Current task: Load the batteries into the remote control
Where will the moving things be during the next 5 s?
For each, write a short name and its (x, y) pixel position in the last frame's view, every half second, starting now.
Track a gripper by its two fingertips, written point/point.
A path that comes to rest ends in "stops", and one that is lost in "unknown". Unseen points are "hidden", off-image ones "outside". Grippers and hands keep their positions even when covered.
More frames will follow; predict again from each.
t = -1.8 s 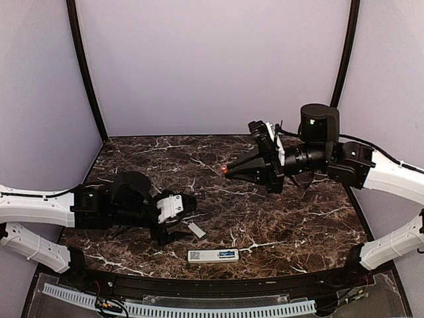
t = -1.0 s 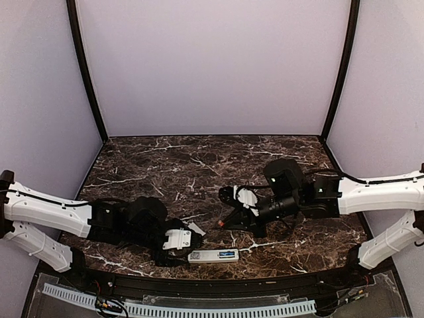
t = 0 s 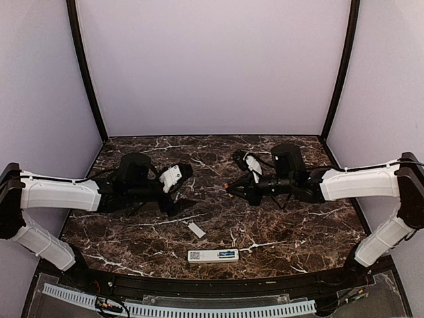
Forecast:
orange battery: (228, 189) (225, 214) (224, 238) (224, 248) (222, 255) stops
robot's left gripper: (186, 180)/(195, 203) (184, 174)/(194, 194) (186, 223)/(192, 248) (187, 231)/(192, 256) (190, 231)/(195, 256) (192, 238)/(195, 263) (195, 239)/(197, 264) (189, 230)/(194, 256) (176, 222)/(186, 245) stops
robot's right gripper: (227, 190)/(228, 189) (222, 191)/(222, 190) (225, 243)/(226, 242) (221, 248)/(221, 247) (221, 257)/(221, 256) (221, 256)/(221, 255) (224, 258)/(224, 256) (224, 258)/(225, 256) (219, 258)/(219, 256) (218, 260)/(219, 254) (219, 261)/(220, 252)

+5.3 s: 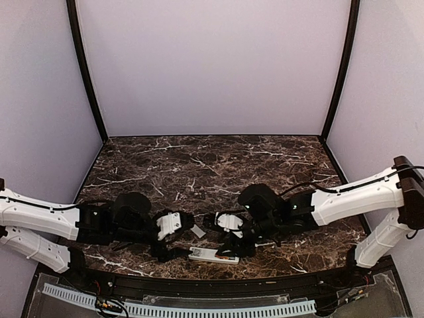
robot's left gripper: (187, 226)/(191, 253) (192, 238)/(186, 263) (193, 243)/(188, 264) (196, 250)/(194, 262) (195, 252)/(195, 263) (195, 254)/(196, 264) (197, 255)/(201, 268) (193, 254)/(200, 270) stops
robot's right gripper: (218, 254)/(219, 243) (235, 217)/(246, 215) (247, 226)/(270, 224) (250, 218)/(276, 219) (241, 242)/(267, 240) (238, 245)/(264, 243) (233, 246)/(258, 244) (228, 250)/(253, 247) (220, 248)/(245, 246) (216, 250)/(239, 247) (217, 251)/(237, 247)

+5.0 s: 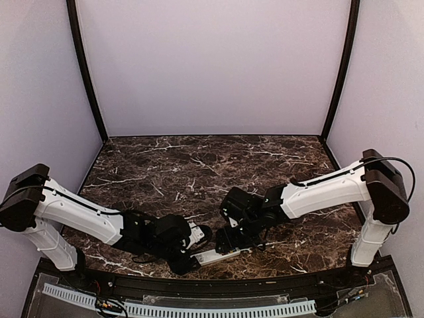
robot's right gripper: (217, 251)/(237, 247) (220, 252)/(239, 247) (223, 253)/(242, 247) (222, 254)/(245, 244) (219, 246)/(238, 237) (220, 248)/(224, 247) (222, 250)/(223, 250) (223, 248)/(225, 247) (218, 239)/(240, 234) (221, 250)/(244, 243) (221, 252)/(241, 246)

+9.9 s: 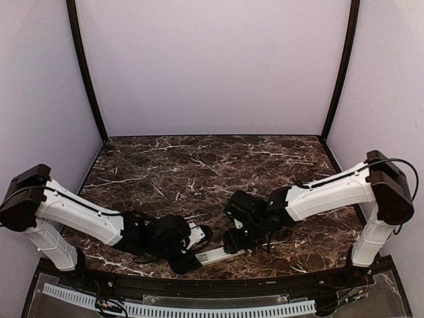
robot's right gripper: (227, 250)/(244, 245) (222, 249)/(243, 242) (225, 248)/(251, 242) (227, 247)/(251, 244) (225, 249)/(250, 246) (226, 249)/(247, 246) (229, 250)/(245, 247) (230, 252)/(247, 249) (226, 251)/(247, 245) (225, 247)/(245, 239) (230, 246)/(230, 246)

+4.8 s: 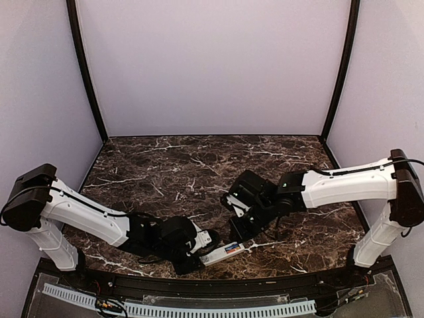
robot's left gripper: (199, 258)/(203, 267) (199, 258)/(203, 267) (199, 257)/(203, 267) (195, 254)/(200, 266) (185, 233)/(194, 246) (143, 194)/(163, 202) (142, 198)/(163, 205) stops
robot's right gripper: (231, 239)/(231, 239) (230, 249)/(230, 249) (230, 248)/(230, 247) (227, 239)/(227, 239) (231, 246)/(232, 246) (194, 220)/(209, 213) (192, 235)/(207, 224) (195, 232)/(202, 227) (191, 234)/(199, 227) stops

